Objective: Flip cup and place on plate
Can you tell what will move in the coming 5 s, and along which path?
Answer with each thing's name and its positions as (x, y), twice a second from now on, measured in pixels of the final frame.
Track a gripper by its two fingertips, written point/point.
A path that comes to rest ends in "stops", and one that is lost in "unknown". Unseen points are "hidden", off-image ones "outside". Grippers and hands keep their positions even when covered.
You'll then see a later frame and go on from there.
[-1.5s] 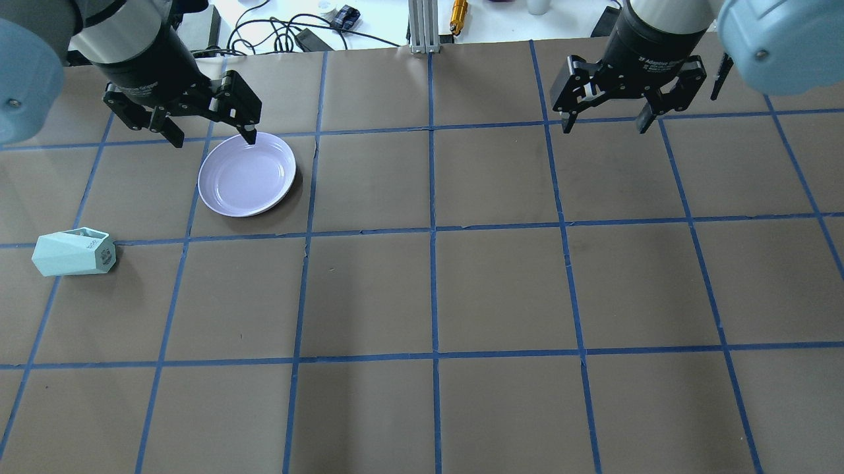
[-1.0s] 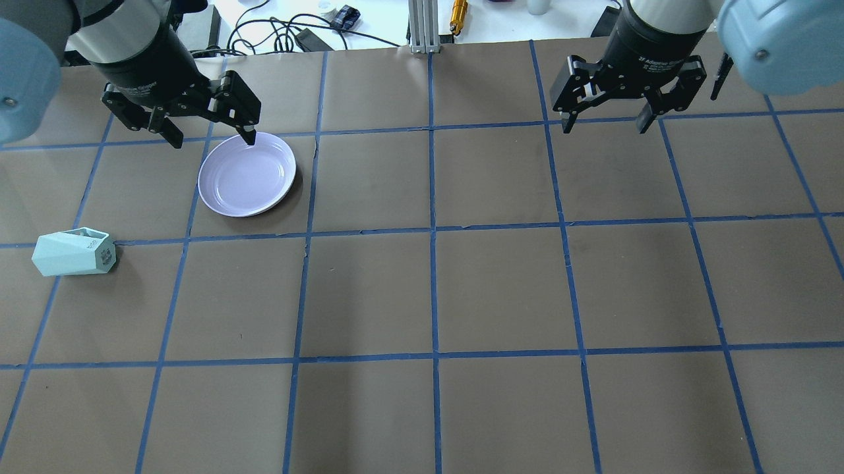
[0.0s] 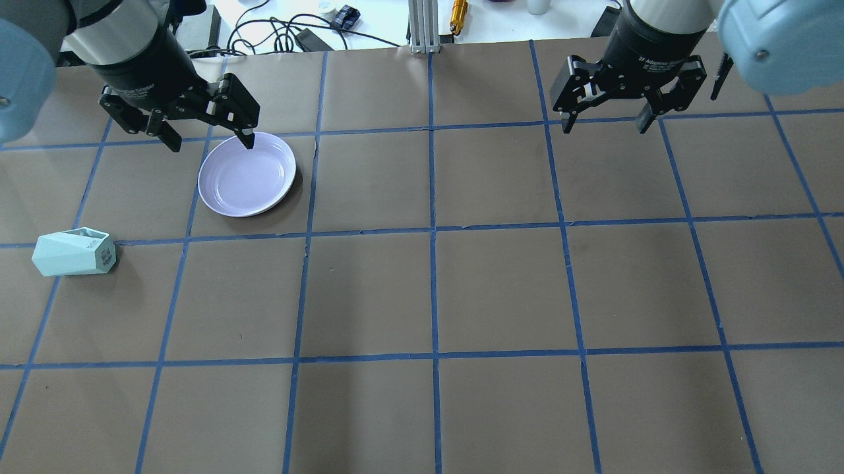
robot's left gripper: (184, 147)/(251, 144) (182, 153)/(249, 150) (136, 152)/(206, 150) (35, 166)/(100, 166) outside/(8, 195) outside outside/(1, 226) (17, 249)/(33, 238) (43, 255)/(53, 241) (49, 255)/(55, 243) (60, 254)/(61, 243)

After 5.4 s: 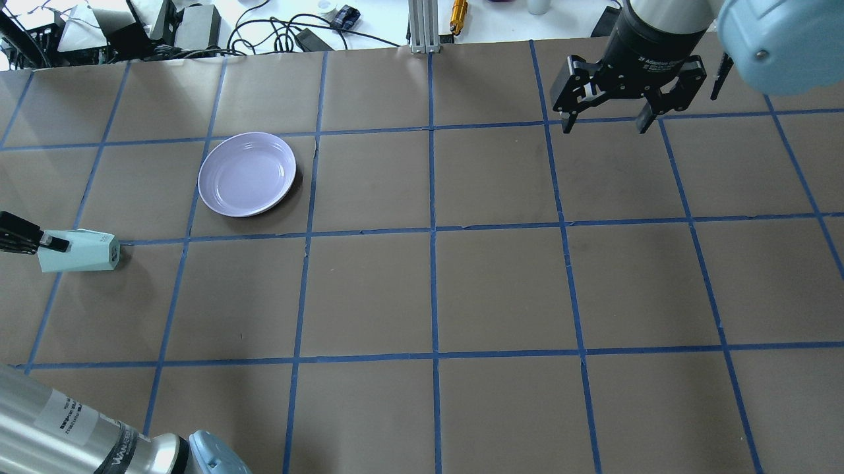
mint green faceted cup: (79, 250) (74, 236) (70, 223) (86, 205) (123, 184) (161, 163) (203, 156) (223, 159) (229, 167) stops
robot's left gripper: (66, 251)/(66, 245) (64, 245)/(64, 243) (61, 225)/(62, 224) (70, 202)/(71, 202) (116, 176)/(118, 176) (175, 158)/(177, 159) (226, 156)/(229, 157) (237, 164)/(239, 165) (241, 171)/(243, 172) (242, 174)/(249, 177) (224, 157)/(257, 173)

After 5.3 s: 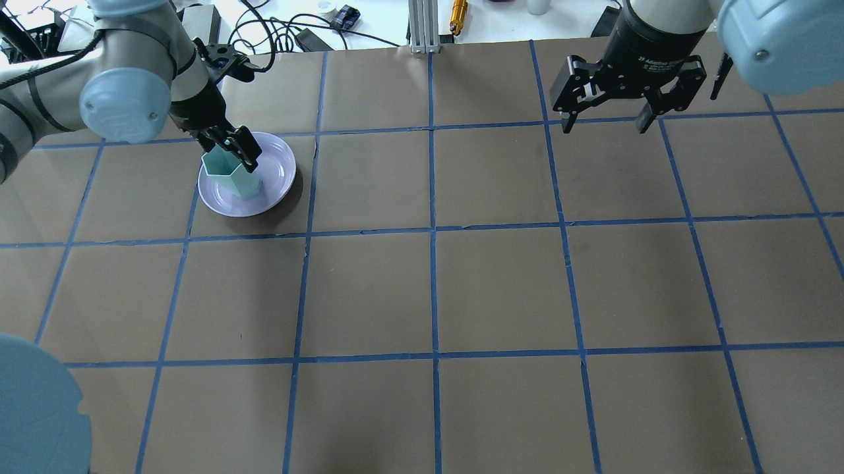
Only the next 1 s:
robot's left gripper: (214, 150)/(253, 168) (205, 134)/(256, 147) (186, 135)/(252, 140)

